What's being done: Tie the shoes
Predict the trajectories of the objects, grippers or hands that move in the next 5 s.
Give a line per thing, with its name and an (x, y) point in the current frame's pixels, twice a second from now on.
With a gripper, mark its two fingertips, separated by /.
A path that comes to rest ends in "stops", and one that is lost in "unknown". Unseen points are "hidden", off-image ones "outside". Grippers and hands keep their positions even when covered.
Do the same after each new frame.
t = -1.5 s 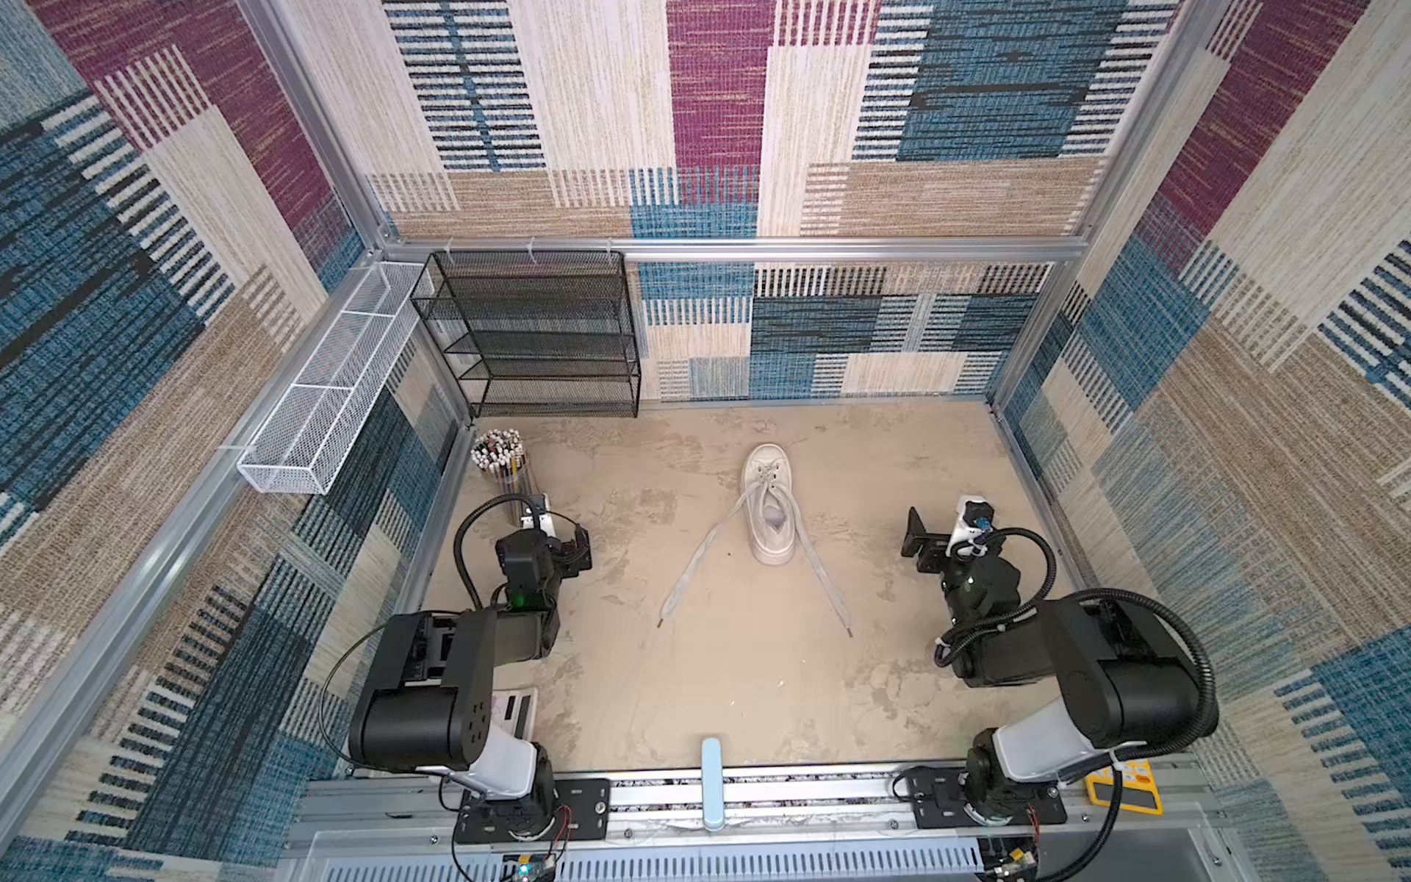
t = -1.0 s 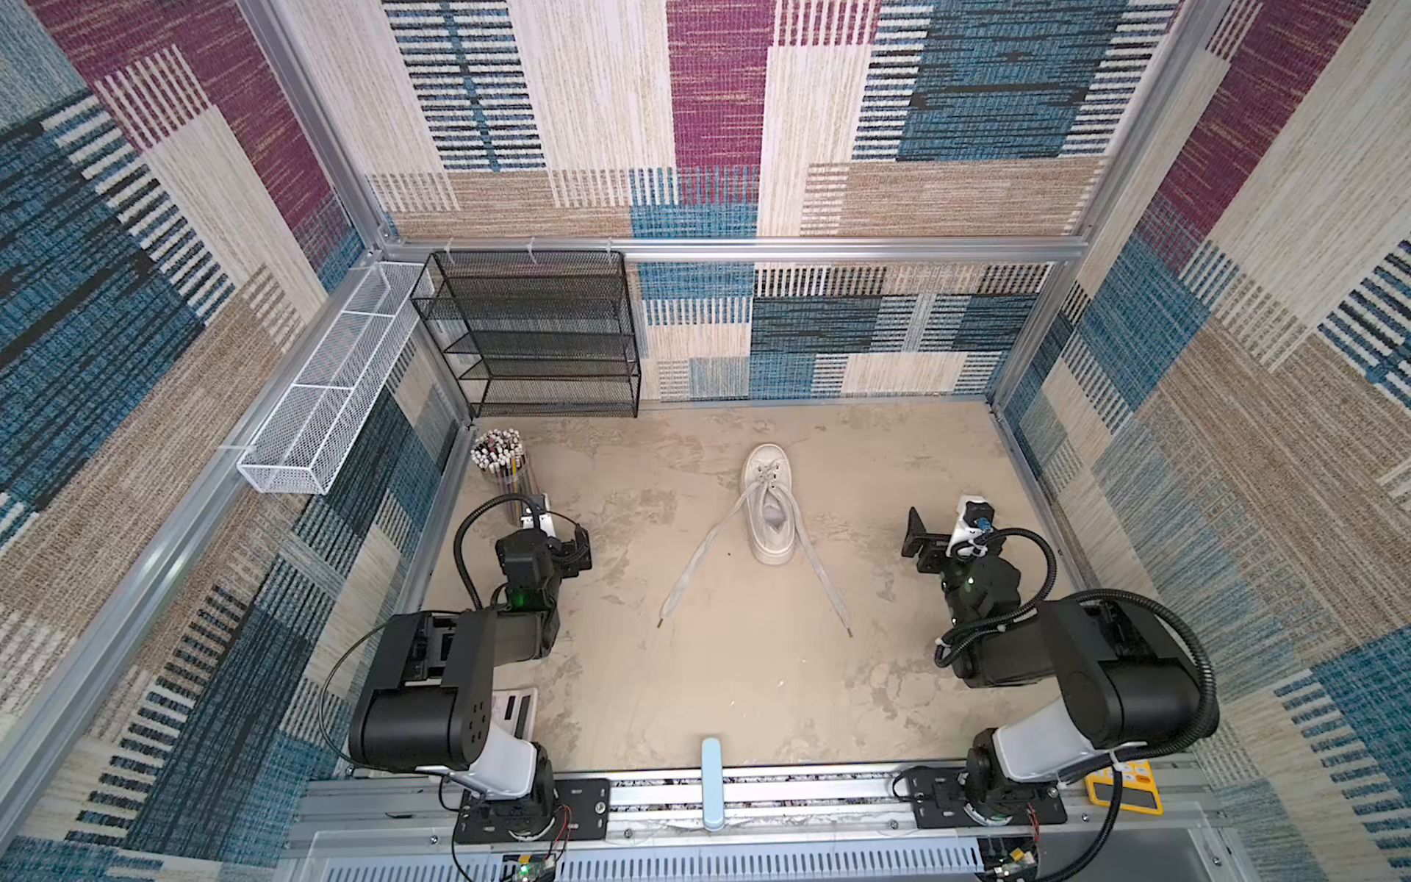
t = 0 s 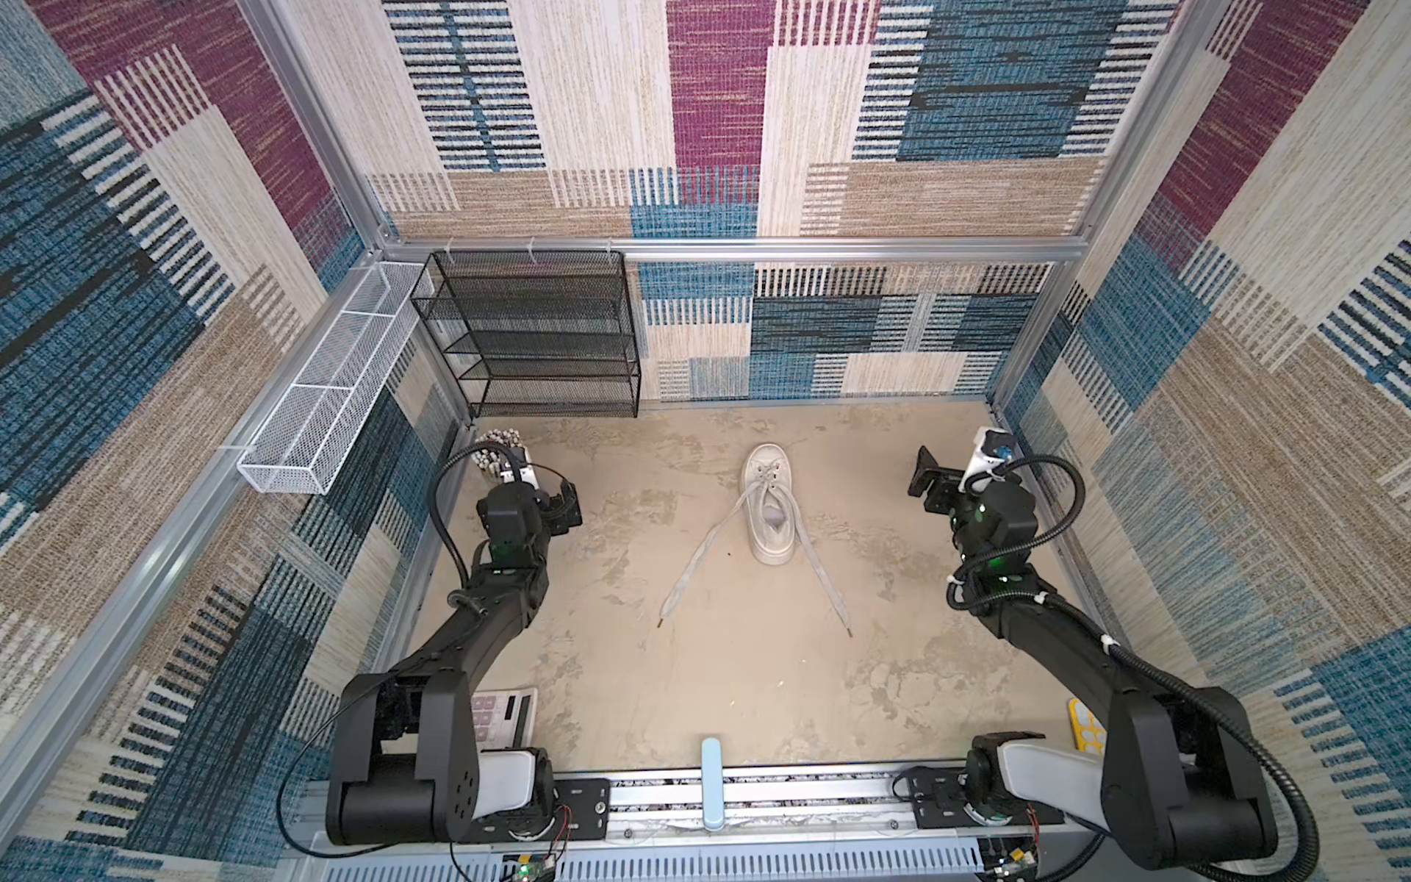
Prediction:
white lace-up sneaker: (769, 503) (769, 503) (769, 503) (768, 514) (763, 543) (746, 562) stops
robot's left gripper: (505, 494)/(563, 484) (556, 539)/(604, 517) (581, 560)/(626, 538) (586, 563)/(630, 540) (593, 567)/(634, 545) (597, 573)/(638, 551) (602, 577)/(642, 556) (667, 516)/(699, 497) (708, 522)/(740, 503) (675, 499)/(712, 484) (636, 563)/(677, 554)
robot's right gripper: (920, 449)/(979, 458) (775, 485)/(823, 480) (723, 524)/(769, 514) (710, 544)/(756, 528) (713, 586)/(760, 569) (691, 601)/(738, 590) (687, 568)/(739, 567) (752, 546)/(803, 557) (784, 560)/(834, 575) (816, 584)/(858, 589) (843, 610)/(862, 610)

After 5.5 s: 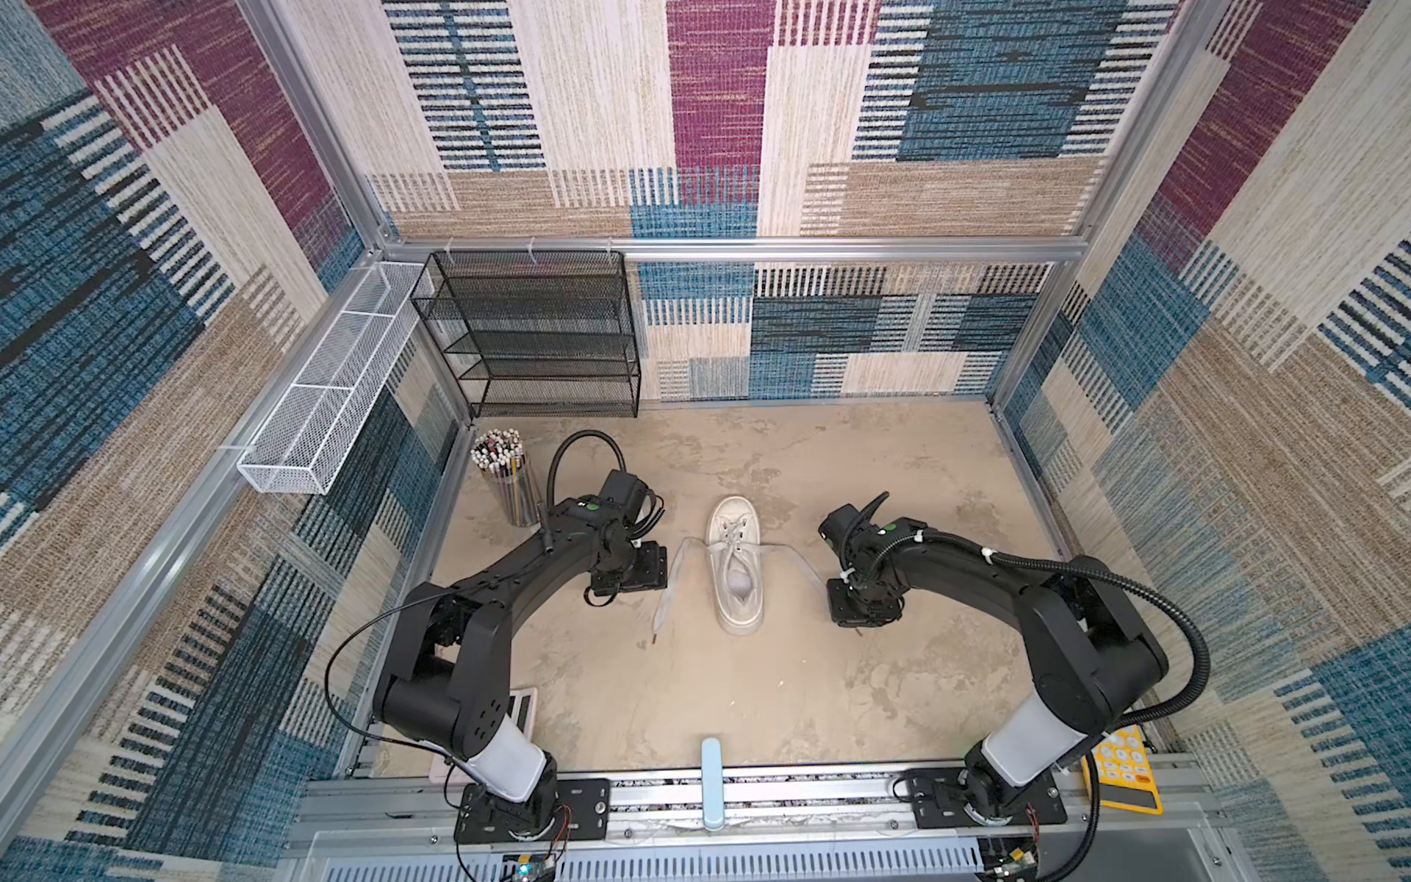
robot's left gripper: (626, 587)/(665, 583) (628, 599)/(666, 596) (624, 612)/(661, 609) (620, 622)/(658, 619) (621, 620)/(658, 616) (625, 618)/(662, 614) (627, 618)/(663, 614) (645, 611)/(675, 610) (667, 591)/(668, 591) (721, 454)/(722, 454) (812, 467)/(813, 467)
robot's right gripper: (846, 623)/(856, 622) (835, 590)/(835, 590) (732, 506)/(732, 506) (665, 494)/(665, 495) (669, 479)/(669, 479) (685, 442)/(685, 442) (672, 468)/(698, 470) (733, 454)/(762, 458) (780, 458)/(809, 463) (808, 491)/(837, 498) (860, 506)/(889, 518)

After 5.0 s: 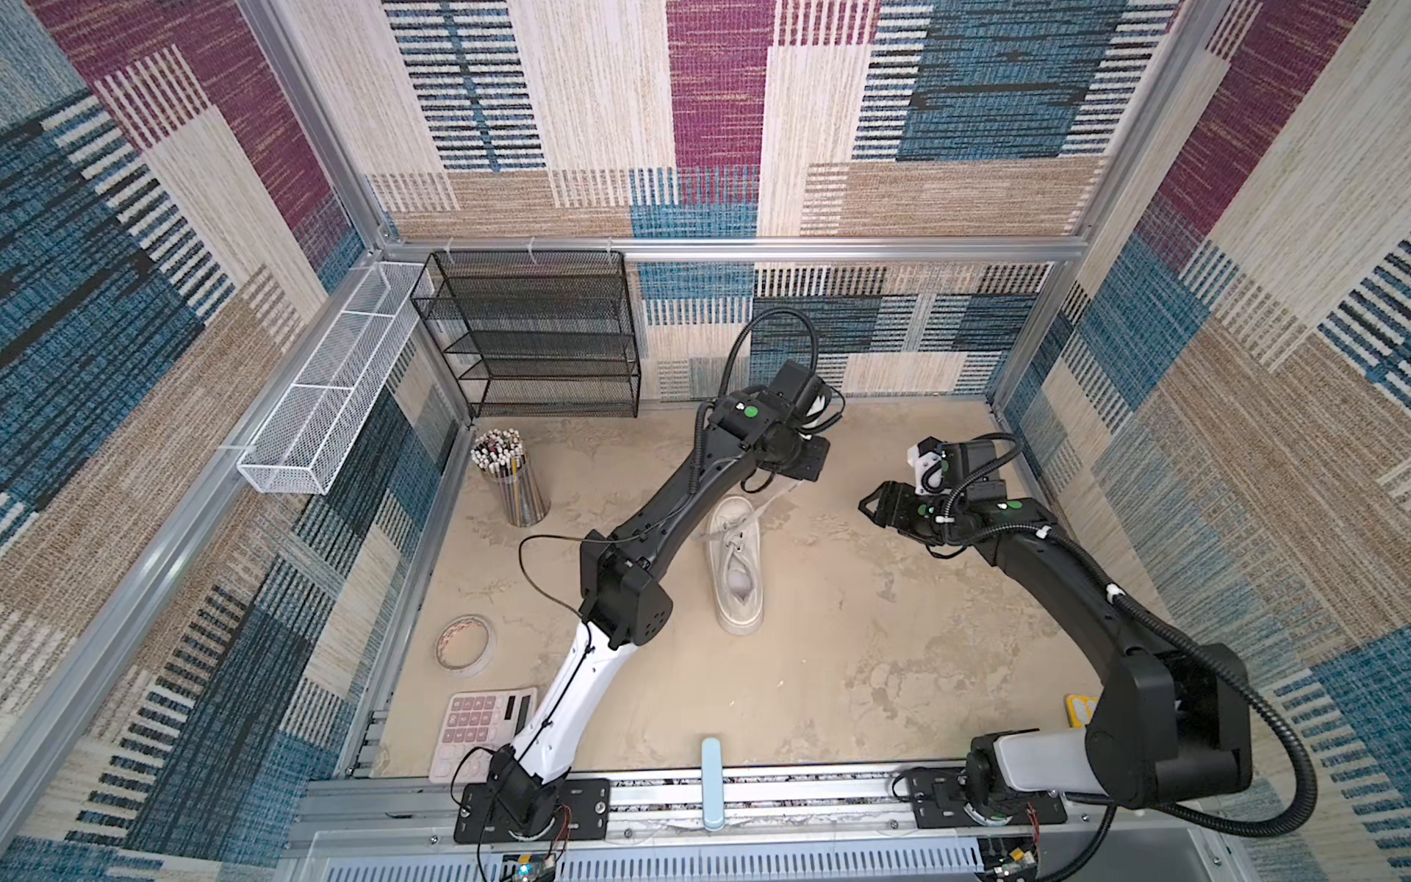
robot's left gripper: (812, 467)/(813, 467) (824, 519)/(848, 527) (789, 478)/(816, 484) (698, 506)/(726, 510) (680, 534)/(706, 537) (681, 539)/(706, 540) (699, 553)/(719, 550) (710, 558)/(727, 553) (717, 559)/(734, 553) stops
robot's right gripper: (860, 506)/(890, 518) (867, 521)/(897, 535) (863, 541)/(893, 553) (823, 544)/(848, 549) (822, 548)/(840, 550) (821, 546)/(822, 546) (765, 521)/(765, 521) (754, 528)/(754, 528) stops

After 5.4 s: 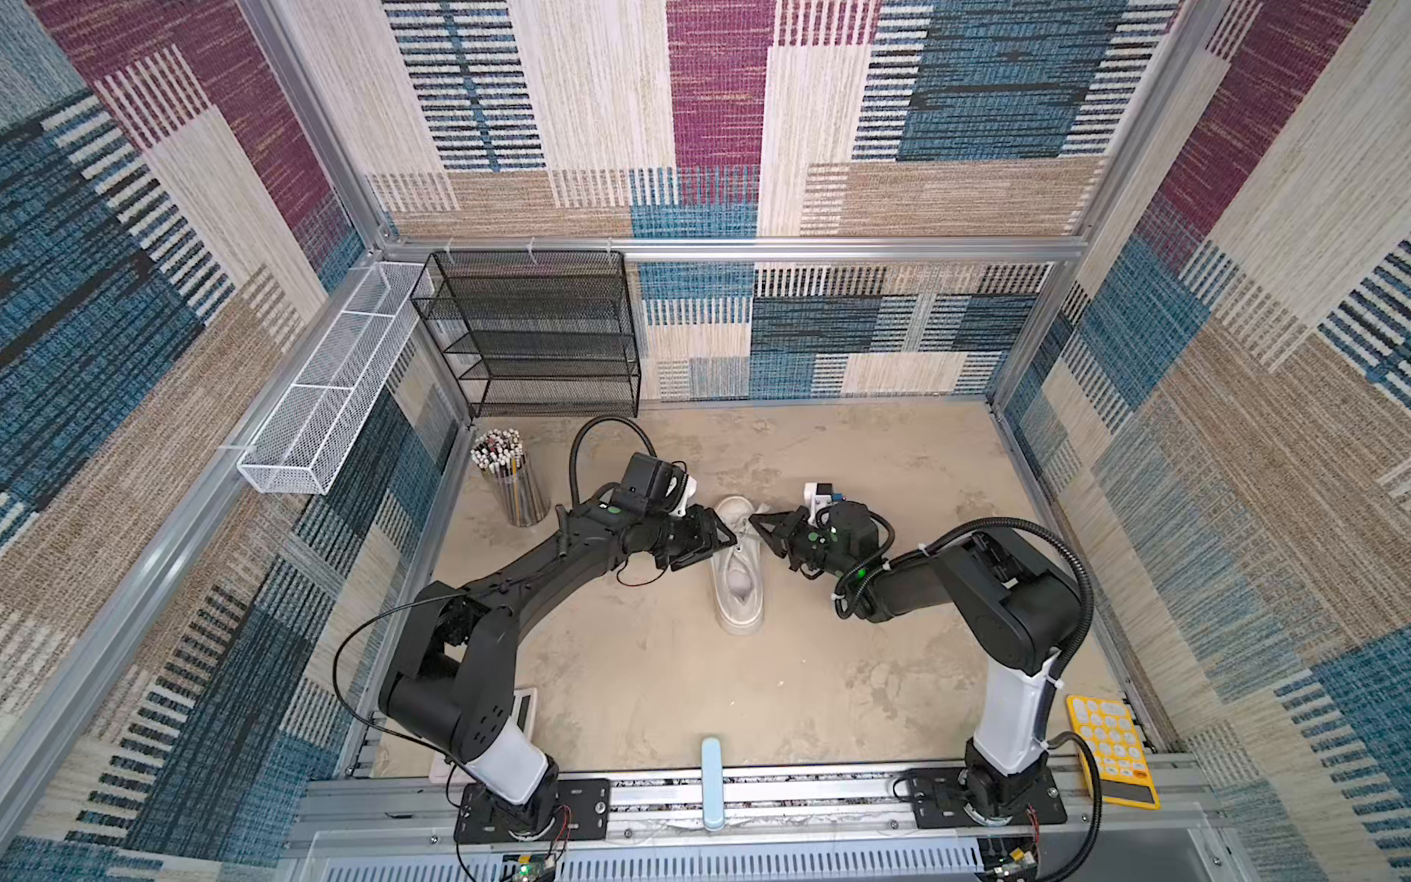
robot's right gripper: (751, 519)/(751, 519) (745, 522)/(745, 522) (745, 524)/(745, 524) (741, 520)/(741, 520) (737, 520)/(737, 520) (742, 526)/(742, 526) (746, 514)/(746, 514) (753, 501)/(753, 502) (761, 513)/(761, 513) (760, 545)/(760, 545) (743, 545)/(743, 545)

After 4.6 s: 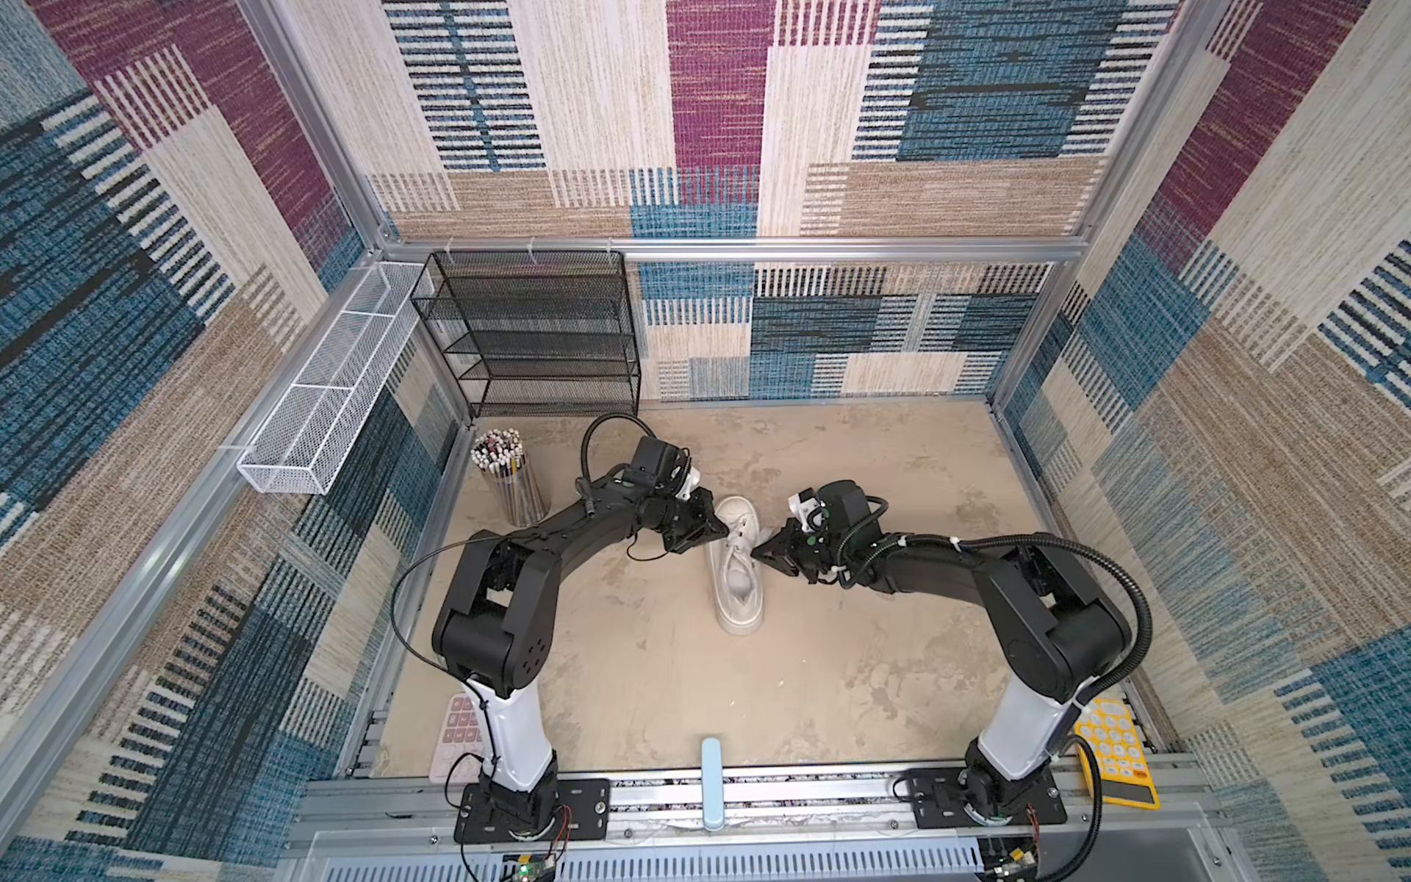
robot's right gripper: (752, 554)/(752, 554) (742, 540)/(742, 540) (739, 517)/(739, 517) (746, 517)/(746, 517) (753, 528)/(753, 528) (733, 516)/(733, 516) (734, 524)/(734, 524) stops

